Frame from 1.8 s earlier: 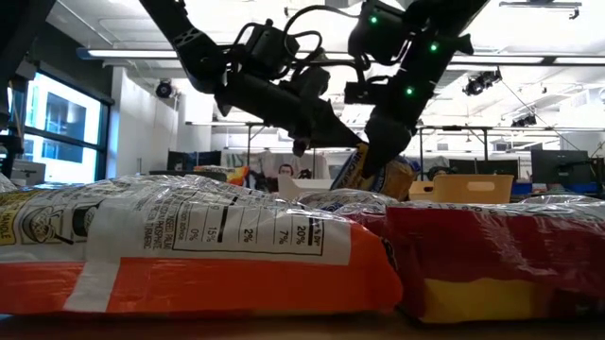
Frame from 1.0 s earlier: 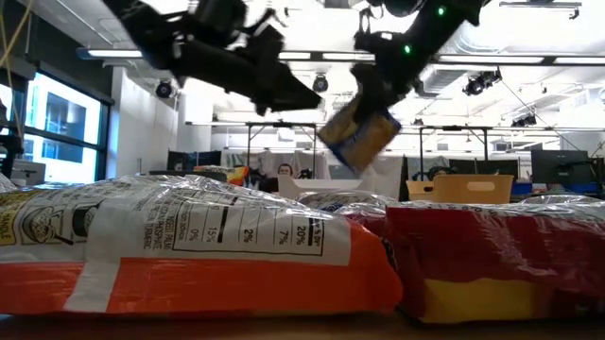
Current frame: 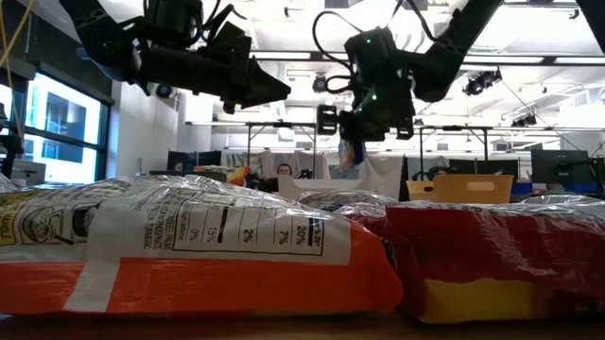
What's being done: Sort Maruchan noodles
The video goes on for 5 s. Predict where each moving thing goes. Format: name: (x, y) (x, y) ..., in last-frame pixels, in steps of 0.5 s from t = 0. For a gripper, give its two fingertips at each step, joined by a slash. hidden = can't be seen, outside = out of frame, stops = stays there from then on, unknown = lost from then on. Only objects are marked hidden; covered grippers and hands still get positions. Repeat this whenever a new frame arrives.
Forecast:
blue and yellow noodle packet: (352, 146) (353, 154) (355, 161) (355, 166) (354, 168) (355, 170) (351, 174) (333, 183) stops
robot's left gripper: (288, 95)/(291, 91) (287, 95)/(291, 91) (288, 95)/(291, 91) (288, 95)/(291, 91) (289, 93)/(292, 89) (289, 93)/(292, 89) (289, 94)/(292, 90) (288, 97)/(291, 93) (288, 101)/(290, 97) (274, 121)/(277, 119) (269, 119)/(271, 117)
robot's right gripper: (347, 138)/(354, 138) (350, 152)/(357, 153) (351, 155)/(358, 155) (348, 156)/(359, 156) (348, 159)/(359, 159) (351, 158)/(362, 158) (356, 148)/(368, 148) (336, 137)/(346, 139) (327, 142)/(331, 139) (315, 166)/(317, 150) (306, 188)/(307, 173)

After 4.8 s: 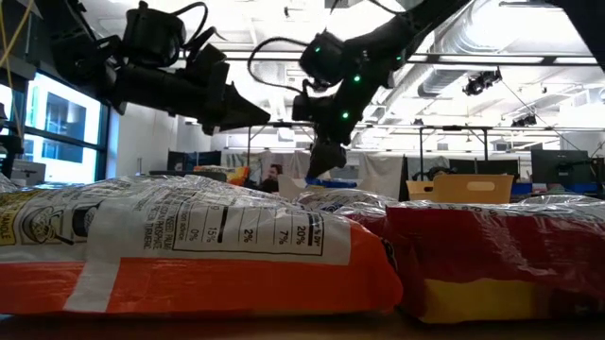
blue and yellow noodle packet: (331, 185) hidden hidden (329, 183) (329, 183) (329, 173) (340, 169) (336, 180) stops
robot's left gripper: (268, 120)/(270, 118) (269, 120)/(270, 118) (269, 120)/(270, 118) (269, 121)/(270, 118) (268, 123)/(270, 120) (268, 123)/(270, 121) (286, 129)/(287, 128) (328, 159)/(328, 159) (304, 139)/(305, 139) (287, 130)/(287, 129) (288, 129)/(288, 129)
robot's right gripper: (308, 178)/(310, 164) (311, 193)/(313, 182) (310, 187)/(311, 187) (309, 174)/(309, 174) (308, 174)/(308, 174) (319, 148)/(319, 148) (350, 141)/(350, 141) (353, 136)/(353, 136) (341, 160)/(344, 158) (330, 180)/(332, 170) (329, 176)/(329, 175)

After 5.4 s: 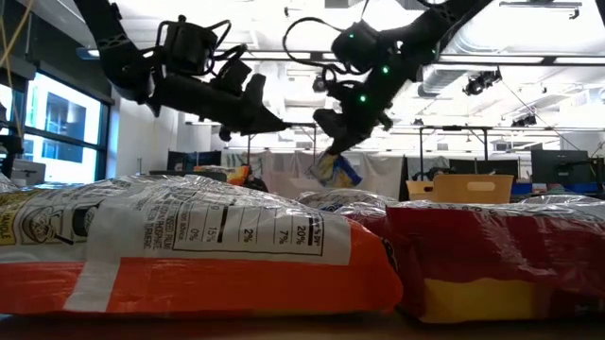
blue and yellow noodle packet: (336, 172) (349, 172) (354, 179) (358, 178) (362, 177) (368, 178) (372, 178) stops
robot's left gripper: (286, 127)/(286, 127) (312, 145)/(312, 145) (318, 151)/(318, 151) (317, 153)/(317, 153) (316, 153)/(316, 153) (316, 155)/(316, 155) (316, 155)/(316, 155) (322, 152)/(322, 152) (312, 117)/(312, 117) (214, 137)/(214, 137) (48, 167)/(36, 169)
robot's right gripper: (333, 153)/(333, 153) (354, 160)/(354, 160) (360, 175)/(360, 175) (363, 166)/(363, 166) (367, 161)/(367, 161) (375, 166)/(375, 166) (374, 171)/(386, 173) (372, 126)/(385, 126) (377, 139)/(378, 139) (296, 166)/(296, 166) (303, 149)/(303, 149)

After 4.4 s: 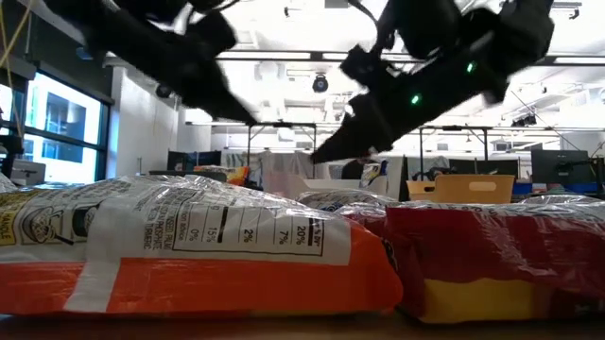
red and yellow noodle packet: hidden hidden hidden (43, 167) (112, 119) (197, 59) (268, 69) (275, 58) (285, 52) (295, 45) (307, 45)
robot's left gripper: (252, 125)/(252, 125) (79, 159)/(72, 159) (3, 199)/outside (13, 156)/(12, 157) (128, 70)/(128, 70) (198, 16)/(198, 16) (259, 36)/(259, 36) (268, 27)/(268, 27) (285, 15)/(285, 15) (290, 13)/(290, 13) (305, 12)/(305, 12)
robot's right gripper: (309, 159)/(309, 159) (298, 151)/(298, 151) (310, 152)/(310, 152) (311, 147)/(311, 147) (309, 126)/(309, 126) (303, 117)/(304, 117) (301, 83)/(308, 90) (299, 51)/(311, 60) (291, 31)/(305, 38) (297, 30)/(314, 36) (301, 41)/(317, 44)

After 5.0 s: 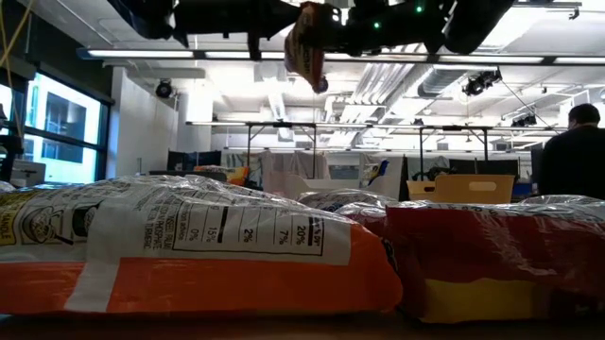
red and yellow noodle packet: (307, 45) (343, 63) (378, 81) (413, 98) (436, 146) (450, 175) (452, 183) (451, 185) stops
robot's left gripper: (305, 12)/(305, 12) (303, 23)/(303, 22) (272, 52)/(275, 47) (259, 76)/(262, 71) (259, 77)/(262, 71) (258, 80)/(261, 75) (261, 78)/(263, 73) (261, 79)/(263, 74) (261, 81)/(263, 76) stops
robot's right gripper: (301, 41)/(317, 44) (312, 50)/(315, 50) (337, 63)/(339, 62) (411, 95)/(411, 95) (437, 144)/(436, 144) (447, 168)/(447, 168) (449, 177)/(449, 177) (449, 175)/(445, 173) (435, 168)/(433, 165) (427, 147)/(428, 147) (441, 190)/(442, 190)

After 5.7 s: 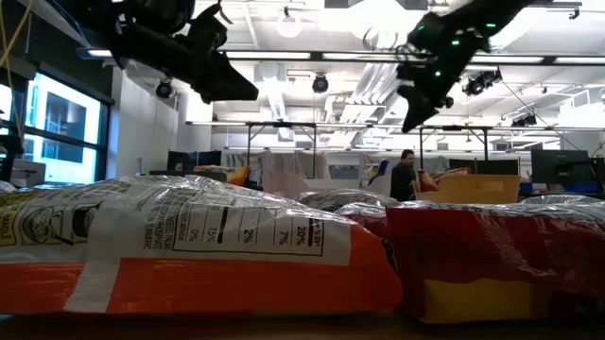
white-backed noodle packet: (4, 194) (4, 194) (4, 194) (4, 194) (5, 192) (6, 189) (7, 185) (8, 184) (7, 184) (10, 184) (21, 187)
robot's left gripper: (257, 97)/(258, 92) (223, 127)/(222, 126) (108, 83)/(105, 81) outside outside outside outside outside outside outside outside
robot's right gripper: (403, 132)/(403, 132) (397, 112)/(397, 112) (392, 97)/(392, 97) (391, 101)/(391, 101) (391, 100)/(391, 100) (390, 100)/(390, 100) (390, 101)/(390, 101) (388, 98)/(388, 98) (385, 94)/(385, 94) stops

